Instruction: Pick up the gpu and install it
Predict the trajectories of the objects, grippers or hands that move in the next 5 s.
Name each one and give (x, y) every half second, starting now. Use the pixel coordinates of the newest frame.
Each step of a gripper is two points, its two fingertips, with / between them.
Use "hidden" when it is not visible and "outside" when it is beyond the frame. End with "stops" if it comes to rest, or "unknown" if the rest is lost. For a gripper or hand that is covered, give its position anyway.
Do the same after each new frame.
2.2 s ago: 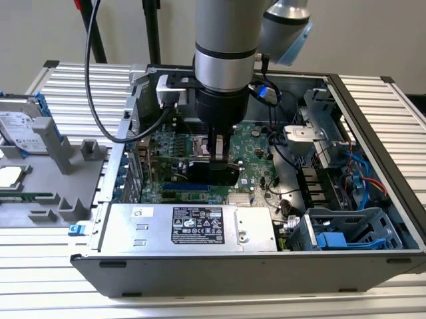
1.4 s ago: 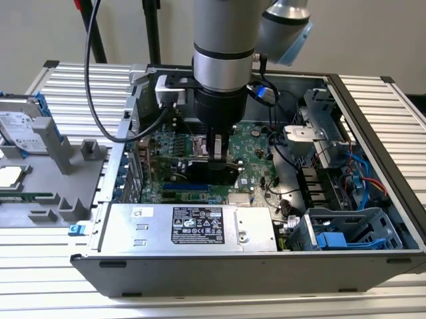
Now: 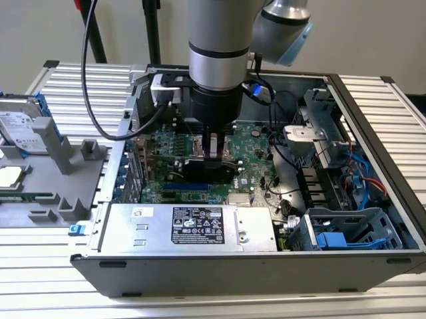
graphics card with black cooler: (190, 167) (189, 167) (189, 168) (188, 168) (187, 169) (186, 169) (185, 170) stops

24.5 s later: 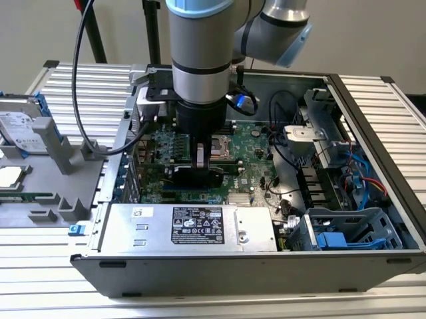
gripper: (200, 185)/(200, 185) (200, 185)/(200, 185) (200, 185)/(200, 185) (200, 187)/(200, 187) (199, 189)/(199, 189) (199, 189)/(199, 189) (199, 189)/(199, 189) (199, 169)/(200, 204) (199, 166)/(201, 201) (200, 158)/(201, 194) (200, 153)/(201, 188)

